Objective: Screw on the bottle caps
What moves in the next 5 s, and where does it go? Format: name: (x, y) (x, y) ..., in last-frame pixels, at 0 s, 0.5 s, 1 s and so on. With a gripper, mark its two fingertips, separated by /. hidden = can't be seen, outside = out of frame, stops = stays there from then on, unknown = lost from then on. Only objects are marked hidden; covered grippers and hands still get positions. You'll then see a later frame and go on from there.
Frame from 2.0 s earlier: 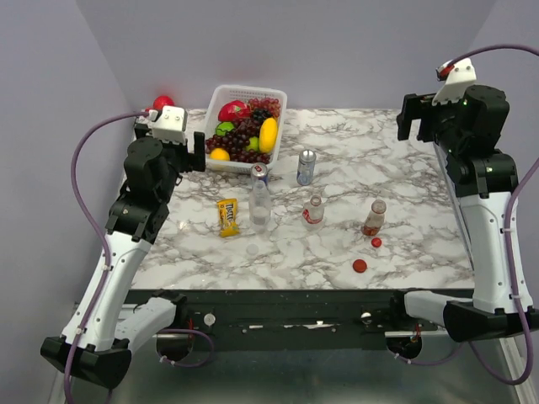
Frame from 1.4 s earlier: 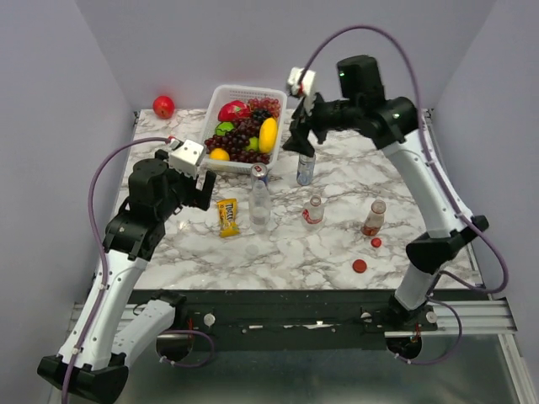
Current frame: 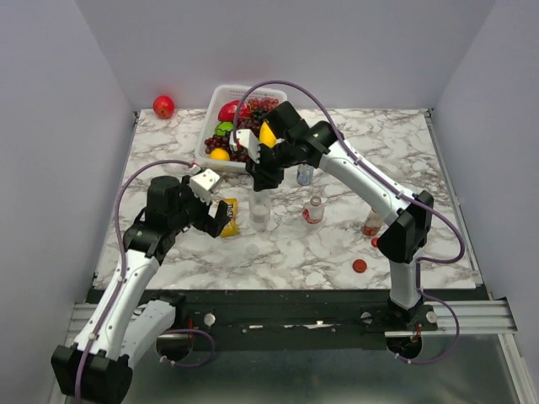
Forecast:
clear plastic bottle: (260, 207) (260, 194) (258, 198) (258, 199) (241, 185) (200, 150) (178, 133) (183, 144) (192, 155) (232, 198) (260, 226)
robot's left gripper: (208, 200)/(230, 217) (235, 198)/(251, 217) (253, 199)/(265, 220) (261, 202)/(268, 221) (246, 198)/(256, 214) (201, 157)/(219, 168) (182, 152)/(202, 161) (185, 158)/(204, 168) (187, 163)/(206, 172) (222, 192)/(234, 206) (265, 231)/(269, 248)
robot's right gripper: (254, 189)/(255, 181) (255, 181)/(256, 173) (253, 184)/(253, 176) (251, 185)/(251, 176) (260, 174)/(262, 156) (267, 220)/(264, 199) (255, 252)/(247, 235) (255, 259)/(248, 246) (254, 256)/(250, 248) (279, 203)/(278, 194) (290, 218)/(286, 207)

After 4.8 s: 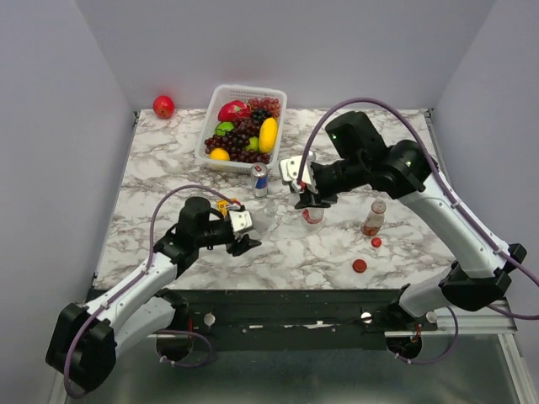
clear plastic bottle: (257, 223) (264, 231) (264, 231) (264, 231) (261, 227) (258, 224) (254, 211) (257, 215) (262, 218) (263, 226) (263, 225)
robot's left gripper: (256, 224)/(261, 241) (269, 230)/(272, 248) (268, 230)/(272, 248) (268, 230)/(272, 248) (268, 228)/(272, 246) (262, 220)/(269, 237) (247, 212)/(258, 225) (249, 210)/(261, 222) (260, 224)/(268, 239) (262, 224)/(264, 242) (262, 224)/(264, 242)
robot's right gripper: (295, 205)/(292, 194) (286, 222)/(282, 211) (285, 222)/(281, 212) (285, 222)/(280, 211) (284, 223)/(278, 213) (276, 212)/(273, 202) (261, 198)/(264, 190) (260, 187)/(266, 178) (286, 205)/(287, 171) (296, 221)/(284, 199) (297, 227)/(284, 211)

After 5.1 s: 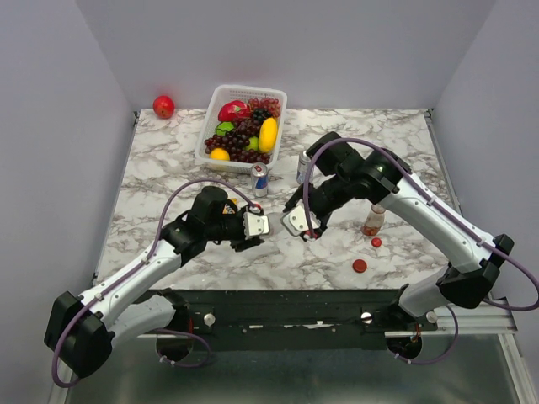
clear plastic bottle: (264, 225) (263, 223) (253, 199) (254, 199) (261, 214) (265, 219) (262, 198) (264, 189) (269, 192) (271, 189) (273, 185)
translucent white cap: hidden hidden hidden (269, 180) hidden hidden hidden (276, 170) (277, 172) hidden hidden
robot's left gripper: (263, 222)/(265, 241) (263, 220)/(266, 238) (238, 189)/(250, 203) (238, 194)/(250, 209) (260, 218)/(264, 236) (262, 218)/(264, 237) (249, 196)/(258, 212) (243, 185)/(256, 199) (267, 205)/(276, 220) (271, 204)/(280, 219) (266, 197)/(282, 220)
robot's right gripper: (296, 227)/(284, 212) (291, 221)/(283, 211) (267, 185)/(268, 176) (271, 176)/(276, 163) (301, 226)/(293, 200) (294, 222)/(288, 209) (275, 191)/(274, 181) (265, 160)/(272, 151) (276, 174)/(277, 156) (269, 178)/(268, 164) (267, 165)/(267, 157)

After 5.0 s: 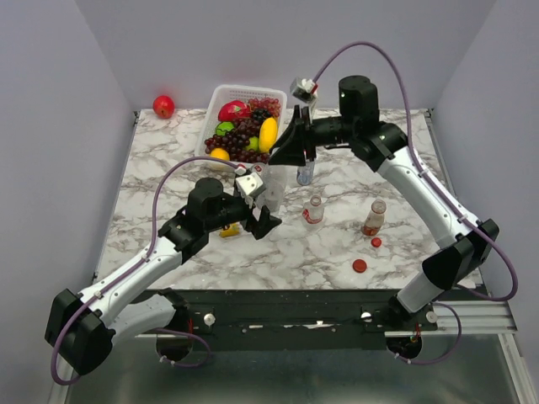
clear plastic bottle: (273, 185) (319, 163) (368, 151) (365, 159) (362, 167) stops
robot's left gripper: (265, 197)/(281, 219) (247, 199)/(265, 221) (240, 204)/(257, 228) (236, 208)/(252, 231) (235, 207)/(251, 230) (235, 206)/(252, 230) (237, 205)/(253, 228) (237, 207)/(254, 229) (237, 210)/(254, 232) stops
robot's right gripper: (269, 159)/(270, 152) (336, 99)/(343, 92) (366, 130)/(372, 125) (363, 137)/(369, 132) (360, 145)/(365, 140) (357, 149)/(365, 140) (357, 149)/(365, 140) (345, 135)/(355, 118) (308, 193)/(312, 177) (306, 207)/(309, 190) (309, 203)/(311, 196)

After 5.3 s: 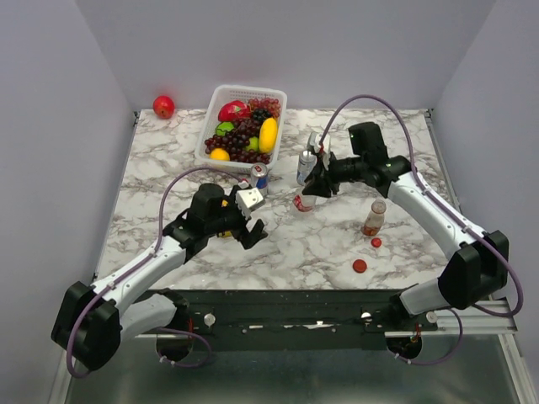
red-labelled cola bottle: (305, 200) (290, 206) (286, 205) (286, 205) (285, 204) (284, 203) (281, 206) (280, 208) (280, 209) stops
small brownish bottle: (374, 219) (374, 219) (374, 219) (374, 219) (374, 219) (374, 219) (374, 219) (374, 219) (374, 219) (370, 218) (352, 216)
robot's left gripper: (253, 210)/(268, 233) (272, 199)/(285, 224) (278, 203)/(289, 227) (280, 203)/(291, 227) (283, 205)/(291, 225) (286, 205)/(293, 222) (280, 207)/(287, 226) (280, 209)/(287, 227) stops
robot's right gripper: (303, 191)/(304, 183) (291, 193)/(292, 186) (286, 192)/(287, 185) (286, 192)/(286, 185) (285, 191)/(286, 184) (285, 191)/(285, 183) (339, 168)/(349, 153) (368, 203)/(380, 189) (372, 213)/(383, 201) (374, 211)/(380, 204) (344, 198)/(348, 190)

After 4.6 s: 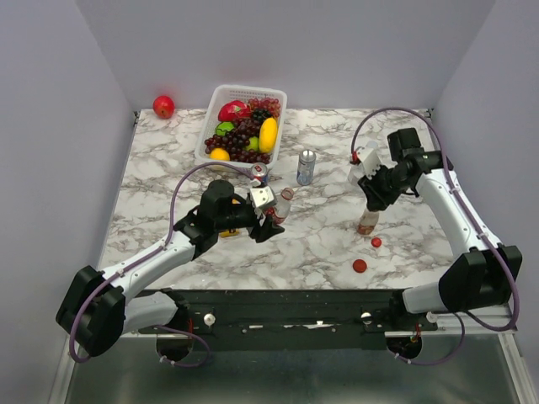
small brownish bottle: (369, 218) (348, 215) (337, 216) (337, 217) (337, 217) (336, 216) (335, 216) stops
robot's left gripper: (278, 211)/(285, 229) (275, 211)/(283, 229) (273, 212)/(281, 229) (273, 213)/(280, 230) (272, 213)/(280, 230) (272, 213)/(280, 231) (272, 213)/(280, 231) (272, 214)/(279, 231) (272, 216)/(280, 233) stops
robot's right gripper: (370, 207)/(376, 200) (341, 201)/(344, 193) (338, 203)/(341, 195) (337, 207)/(341, 197) (336, 208)/(341, 196) (336, 210)/(342, 195) (334, 201)/(341, 186) (351, 198)/(357, 186) (372, 242)/(380, 230) stops

